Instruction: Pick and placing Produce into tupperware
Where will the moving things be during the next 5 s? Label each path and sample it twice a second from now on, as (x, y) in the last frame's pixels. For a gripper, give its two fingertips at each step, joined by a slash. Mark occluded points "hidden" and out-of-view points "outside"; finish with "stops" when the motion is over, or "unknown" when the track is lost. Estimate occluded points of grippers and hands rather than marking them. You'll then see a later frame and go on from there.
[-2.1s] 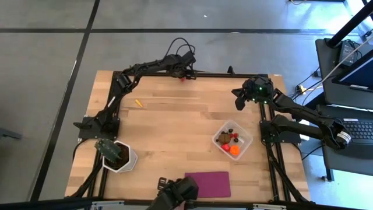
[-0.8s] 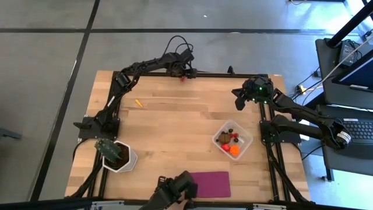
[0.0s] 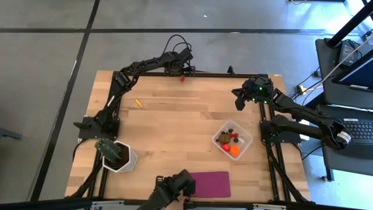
red toy strawberry: (182, 78) (182, 78) (182, 78) (182, 78) (182, 78) (182, 78) (182, 78) (182, 78) (181, 78) (206, 77) (228, 101)
robot's left gripper: (179, 75)/(187, 75) (180, 77)/(188, 77) (178, 77)/(186, 77) (179, 81)/(187, 81) (178, 80)/(186, 79) (178, 77)/(186, 77) (179, 79)/(185, 79) (178, 80)/(184, 80) (180, 80)/(184, 80) (206, 77)/(209, 77) (229, 101)/(229, 104)

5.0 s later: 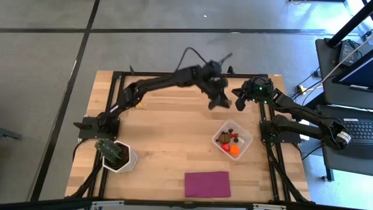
red toy strawberry: (229, 103) (228, 120) (228, 130) stops
robot's left gripper: (229, 103)/(229, 106) (232, 117)/(231, 122) (229, 128)/(229, 133) (230, 125)/(231, 129) (230, 128)/(230, 132) (230, 127)/(231, 133) (233, 120)/(233, 128) (226, 84)/(227, 93) (178, 81)/(179, 91) (161, 88)/(162, 96) (144, 92)/(144, 101)
robot's right gripper: (232, 91)/(232, 90) (232, 91)/(232, 90) (232, 92)/(232, 91) (232, 92)/(232, 91) (232, 92)/(232, 91) (232, 93)/(232, 92) (232, 95)/(232, 94) (231, 82)/(231, 81) (233, 73)/(233, 72) stops

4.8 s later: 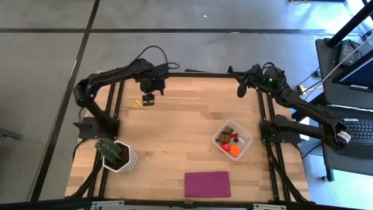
yellow baby corn: (139, 103) hidden hidden hidden hidden hidden hidden hidden hidden (234, 134) (234, 135)
robot's left gripper: (149, 90)/(150, 98) (139, 100)/(139, 107) (140, 100)/(139, 107) (140, 102)/(140, 108) (140, 104)/(139, 109) (140, 107)/(140, 108) (146, 102)/(146, 103) (189, 89)/(189, 89) (215, 106)/(215, 106) (241, 127)/(241, 127) (236, 134)/(236, 134)
robot's right gripper: (232, 74)/(233, 73) (230, 74)/(230, 73) (226, 76)/(227, 75) (225, 74)/(226, 74) (225, 74)/(226, 73) (225, 74)/(226, 73) (225, 73)/(226, 73) (225, 73)/(226, 72) (225, 73)/(226, 73) stops

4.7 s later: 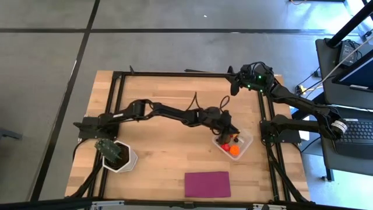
robot's left gripper: (240, 132)/(240, 132) (237, 133)/(237, 134) (237, 128)/(238, 132) (219, 88)/(219, 96) (172, 67)/(174, 74) (142, 78)/(146, 84) (138, 85)/(142, 90) stops
robot's right gripper: (224, 76)/(225, 75) (224, 76)/(225, 75) (224, 76)/(225, 75) (228, 73)/(229, 72) (241, 73)/(242, 72) (245, 73)/(245, 72) (246, 79)/(246, 78) (245, 79)/(246, 78) (248, 80)/(248, 79) (250, 84)/(251, 83) (248, 85)/(249, 84)

